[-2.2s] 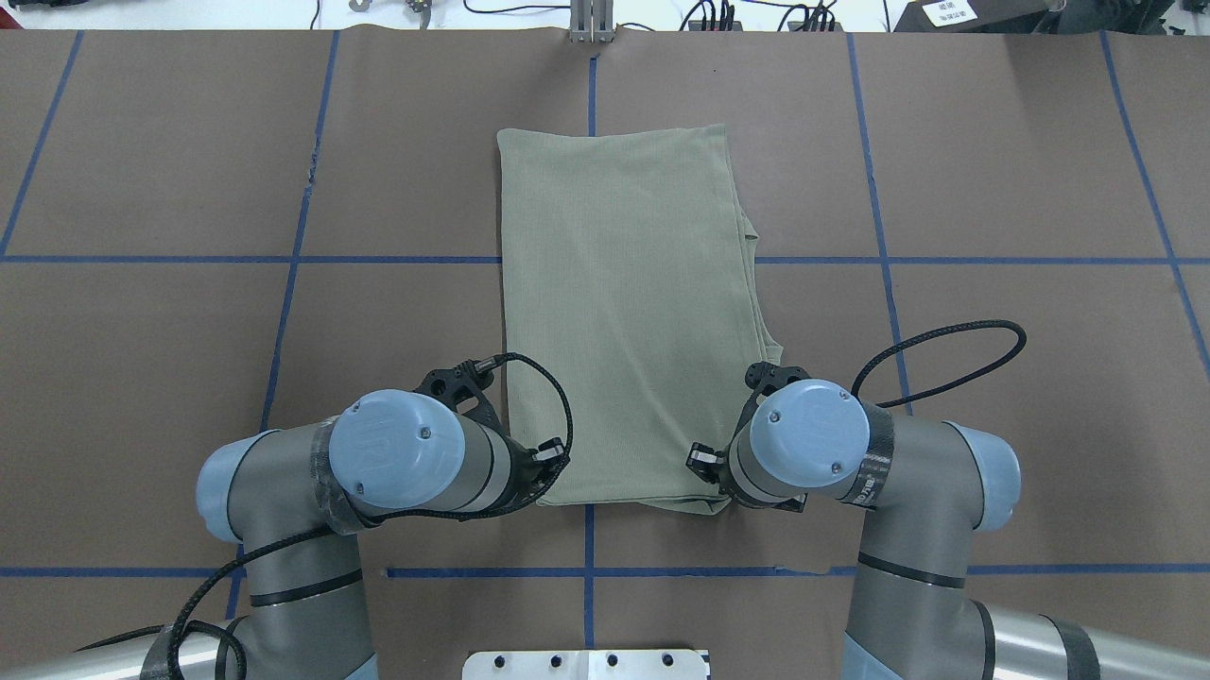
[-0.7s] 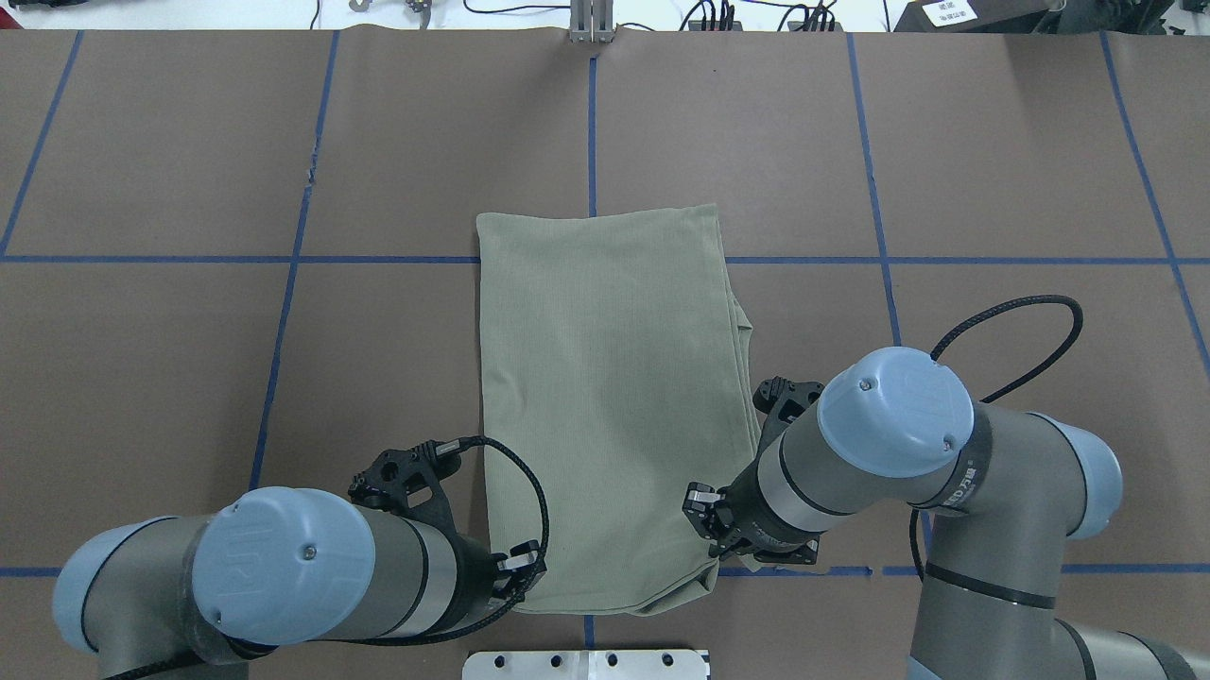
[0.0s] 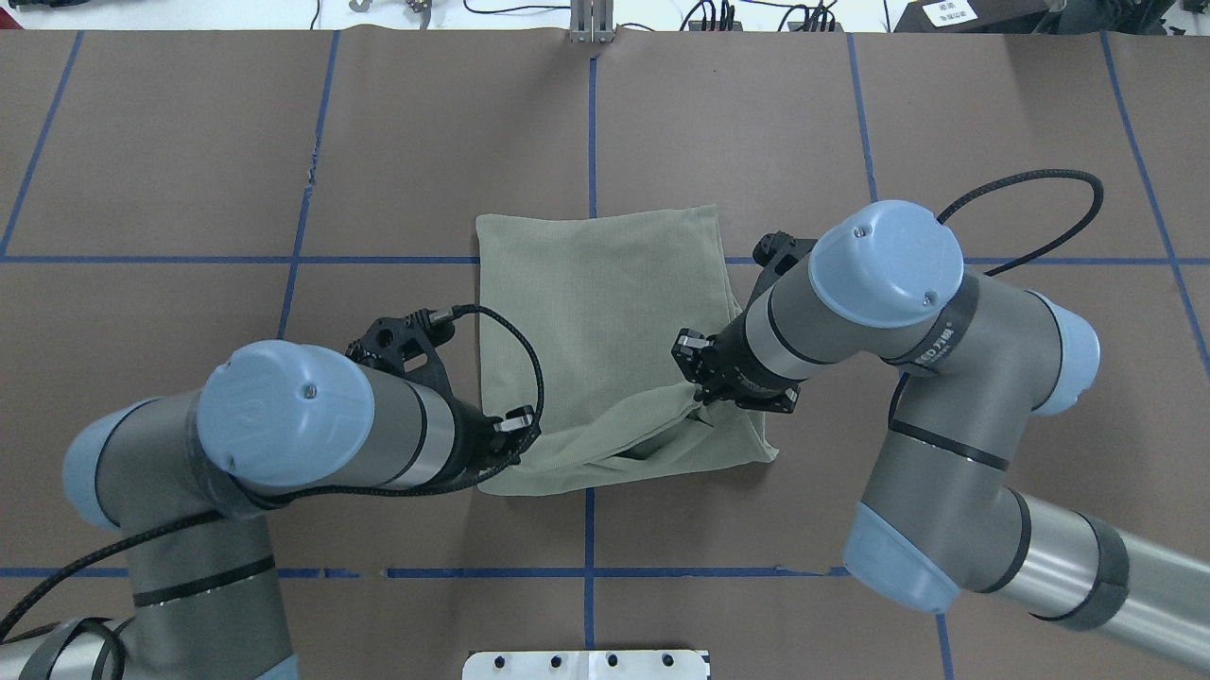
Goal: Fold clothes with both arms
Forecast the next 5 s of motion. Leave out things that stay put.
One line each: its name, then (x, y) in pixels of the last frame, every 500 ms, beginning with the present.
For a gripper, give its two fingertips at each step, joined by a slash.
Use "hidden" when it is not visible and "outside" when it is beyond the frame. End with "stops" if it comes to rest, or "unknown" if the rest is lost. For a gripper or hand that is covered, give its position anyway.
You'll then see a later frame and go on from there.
olive green shirt: (614, 351) (616, 333) (614, 321) (613, 314) stops
robot's left gripper: (511, 460)/(514, 458) (506, 336)/(509, 335) (511, 275)/(513, 273) (505, 226)/(508, 225) (443, 192)/(486, 170) (398, 175)/(459, 152) (276, 146)/(341, 135) (42, 118)/(114, 134) outside outside outside
robot's right gripper: (701, 397)/(704, 398) (691, 305)/(693, 307) (682, 258)/(683, 259) (675, 239)/(680, 242) (675, 193)/(716, 219) (690, 162)/(749, 190) (816, 140)/(883, 148) (1065, 152)/(1135, 139) outside outside outside

